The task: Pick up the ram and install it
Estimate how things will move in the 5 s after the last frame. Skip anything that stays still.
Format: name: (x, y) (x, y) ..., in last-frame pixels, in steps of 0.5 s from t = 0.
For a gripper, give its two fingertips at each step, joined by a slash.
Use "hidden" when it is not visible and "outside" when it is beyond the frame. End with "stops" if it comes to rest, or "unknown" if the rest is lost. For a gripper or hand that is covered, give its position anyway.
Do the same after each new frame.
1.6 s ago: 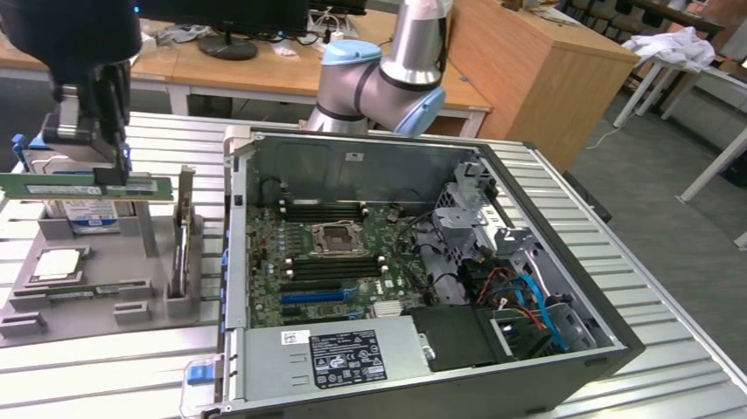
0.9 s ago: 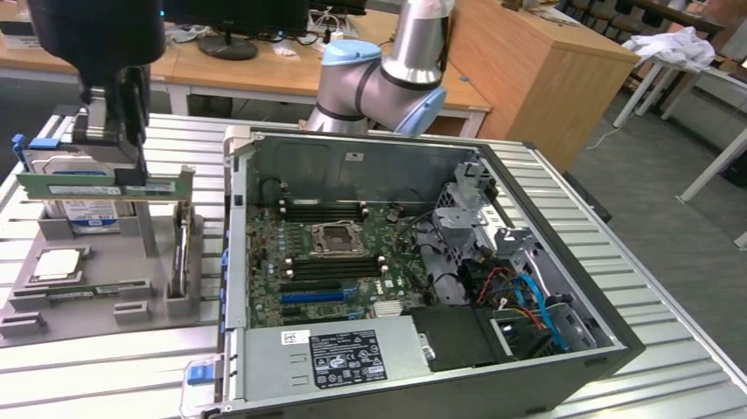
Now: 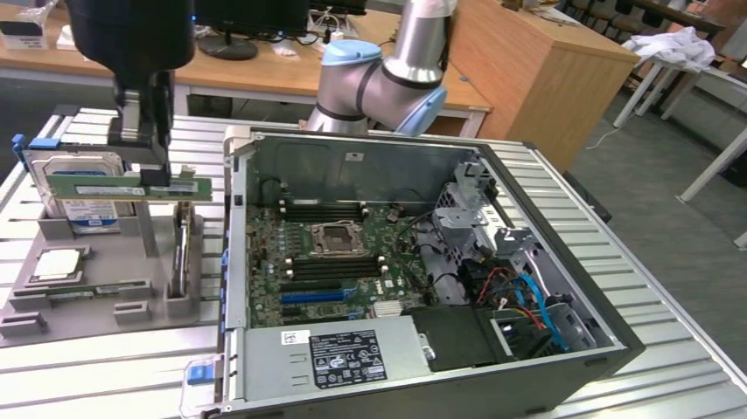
green RAM stick: (131, 189) (145, 189) (158, 189) (171, 189) (185, 189) (198, 190) (212, 190) (226, 190) (239, 191) (253, 191) (266, 191)
gripper: (156, 180)/(156, 181) (170, 181)/(170, 182) (183, 181)/(183, 182) (196, 181)/(196, 182) (207, 182)/(207, 183) (220, 182)/(220, 183) (233, 182)/(233, 183) (246, 182)/(246, 184) (259, 183)/(260, 184) (273, 183)/(273, 184) (285, 184)/(285, 185)

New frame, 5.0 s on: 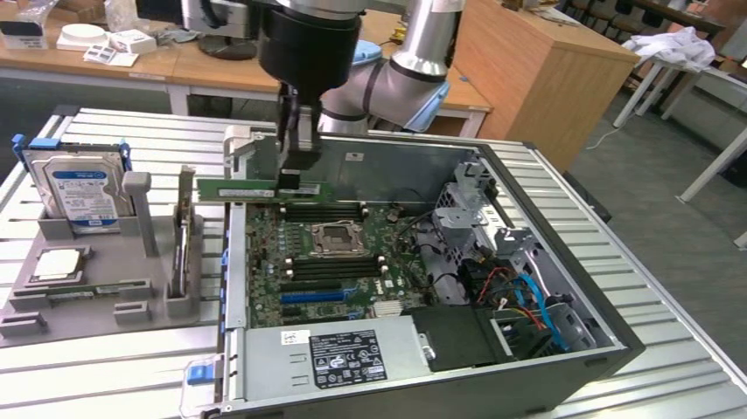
green RAM stick: (266, 191) (279, 191) (291, 191) (302, 191) (314, 192) (326, 192) (337, 192) (349, 192) (360, 192) (365, 192) (366, 191)
gripper: (285, 184)/(285, 185) (298, 184)/(299, 185) (310, 184)/(310, 185) (321, 184)/(321, 186) (332, 185)/(333, 186) (345, 185)/(345, 186) (357, 186)/(358, 187) (368, 186)/(369, 187) (379, 186)/(379, 187) (386, 186)/(387, 187) (387, 186)/(387, 187)

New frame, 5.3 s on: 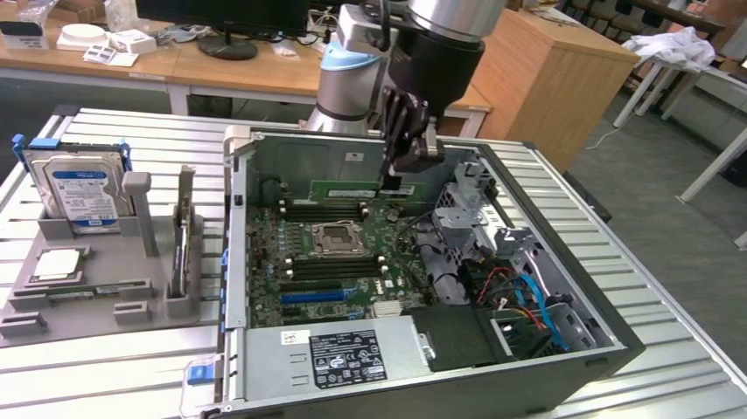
green RAM stick: (366, 191) (365, 185) (363, 180) (361, 175) (358, 170) (357, 167) (357, 166) (357, 167) (355, 170) (353, 175) (353, 180)
gripper: (386, 185)/(386, 186) (384, 180)/(384, 181) (381, 174)/(382, 175) (379, 168)/(379, 169) (377, 164)/(377, 165) (376, 161)/(376, 162) (375, 160)/(376, 161) (375, 160)/(376, 161) (374, 164)/(374, 165) (373, 169)/(373, 170) (371, 175)/(372, 176)

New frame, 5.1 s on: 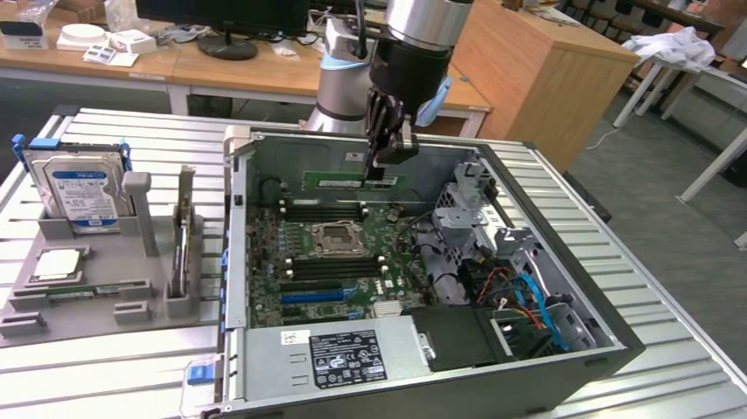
green RAM stick: (353, 182) (351, 187) (350, 193) (349, 198) (348, 201) (348, 201) (348, 201) (347, 203) (347, 208) (346, 213) (344, 218)
gripper: (371, 176)/(371, 177) (369, 182)/(370, 183) (368, 187)/(368, 188) (366, 193)/(367, 193) (366, 196)/(366, 197) (366, 196)/(366, 197) (366, 196)/(366, 197) (365, 198)/(365, 198) (364, 202)/(364, 203) (363, 208)/(363, 209) (361, 213)/(362, 214)

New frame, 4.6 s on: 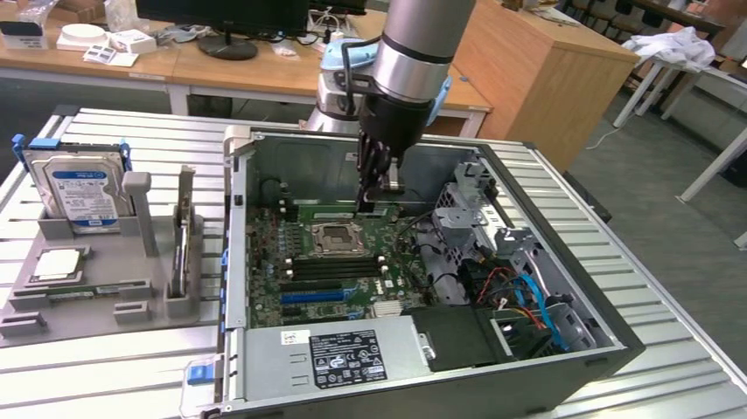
green RAM stick: (345, 214) (344, 219) (343, 224) (343, 227) (343, 230) (343, 233) (343, 235) (343, 239) (342, 242) stops
gripper: (362, 209)/(363, 210) (361, 214)/(361, 215) (360, 219)/(360, 220) (359, 223)/(359, 224) (359, 224)/(359, 225) (360, 228)/(361, 229) (360, 229)/(361, 230) (359, 234)/(360, 235) stops

